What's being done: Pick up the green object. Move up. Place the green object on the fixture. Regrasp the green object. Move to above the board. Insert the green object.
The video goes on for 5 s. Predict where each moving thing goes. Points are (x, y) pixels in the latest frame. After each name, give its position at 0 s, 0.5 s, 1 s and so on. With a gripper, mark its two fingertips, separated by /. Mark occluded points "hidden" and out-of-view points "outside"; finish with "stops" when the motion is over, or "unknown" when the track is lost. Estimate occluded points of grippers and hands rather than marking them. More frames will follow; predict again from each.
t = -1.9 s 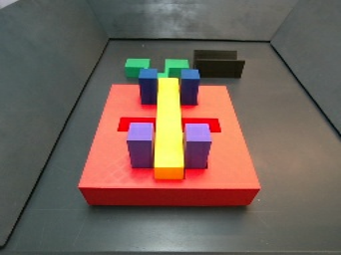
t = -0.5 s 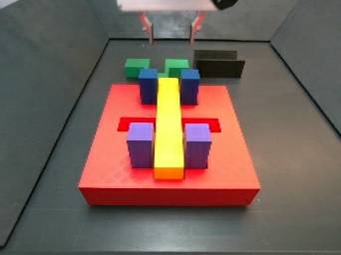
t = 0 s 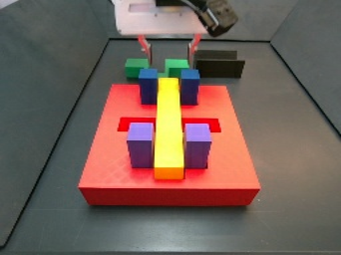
gripper: (188, 62)/(151, 63) (176, 66)/(140, 66) (179, 76)/(145, 76) (179, 75)/(144, 75) (177, 74)/(142, 74) (173, 75)/(139, 75) (171, 76)/(137, 75) (167, 83)/(134, 83) (164, 86)/(131, 85) (166, 82)/(133, 81) (165, 83)/(133, 81)

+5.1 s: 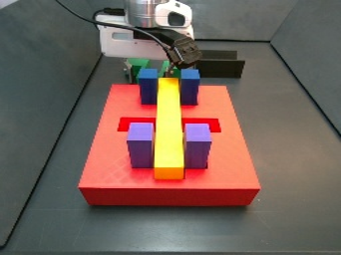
green arch-shaped block: (156, 72) (156, 72) (155, 72) (153, 72) (151, 73) (152, 71) (153, 69) (152, 56) (154, 42) (167, 28) (183, 27)
gripper: (165, 83)/(133, 81) (164, 84)/(132, 82) (164, 86)/(131, 84) (155, 85)/(140, 84) (153, 86)/(138, 85) (156, 85)/(141, 83) (158, 82)/(143, 81) (155, 63)/(139, 62) (160, 51)/(143, 51) (176, 34)/(159, 33) (192, 30)/(175, 29)

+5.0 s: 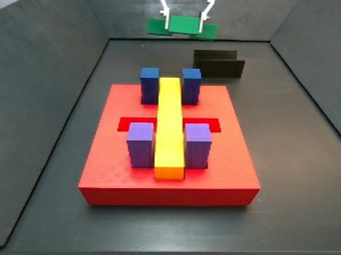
green arch-shaped block: (183, 27) (198, 27) (208, 27) (218, 36) (219, 43) (217, 50) (215, 54) stops
gripper: (192, 30)/(175, 29) (207, 24)/(190, 24) (218, 18)/(201, 19) (232, 32)/(215, 32) (233, 40)/(217, 41) (229, 49)/(214, 49) (237, 51)/(203, 50) (242, 46)/(206, 44) (254, 53)/(219, 58) (263, 35)/(224, 44) (275, 29)/(232, 38)

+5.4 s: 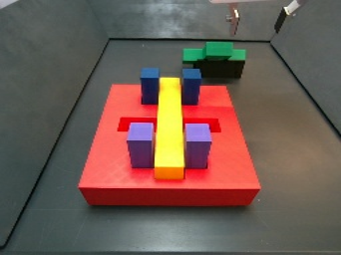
gripper: (277, 29)/(233, 32) (273, 29)/(233, 28) (264, 21)/(226, 19) (262, 26)/(224, 23) (261, 24)/(223, 21) (254, 27)/(218, 28) (240, 38)/(205, 39) (236, 40)/(201, 43) (236, 45)/(202, 46) (238, 50)/(204, 50) (229, 52)/(208, 52)

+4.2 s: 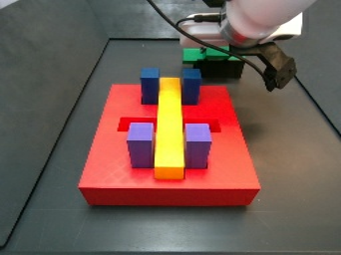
green arch-shaped block: (215, 54) (216, 54) (216, 54) (217, 53) (218, 51) (218, 51) hidden hidden hidden hidden (174, 0)
gripper: (236, 48)/(202, 49) (238, 50)/(204, 50) (226, 52)/(211, 51) (227, 52)/(212, 52) (228, 52)/(213, 51) (231, 40)/(216, 39) outside outside outside outside outside

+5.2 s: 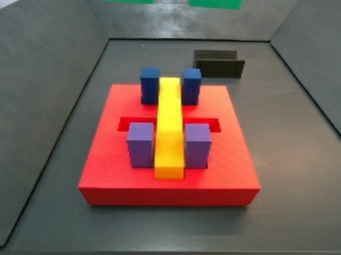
green arch-shaped block: (174, 0) (194, 10) (185, 46) (177, 63) (167, 79) (166, 81) (160, 80) (165, 85) (169, 91) (166, 96) (167, 101)
gripper: outside outside (203, 20)/(173, 19) (196, 39)/(167, 37) (182, 60)/(153, 58) (183, 64)/(155, 63) (169, 60)/(141, 60) (176, 65)/(147, 66) (182, 72)/(155, 73) (179, 80)/(153, 80) (180, 86)/(153, 85)

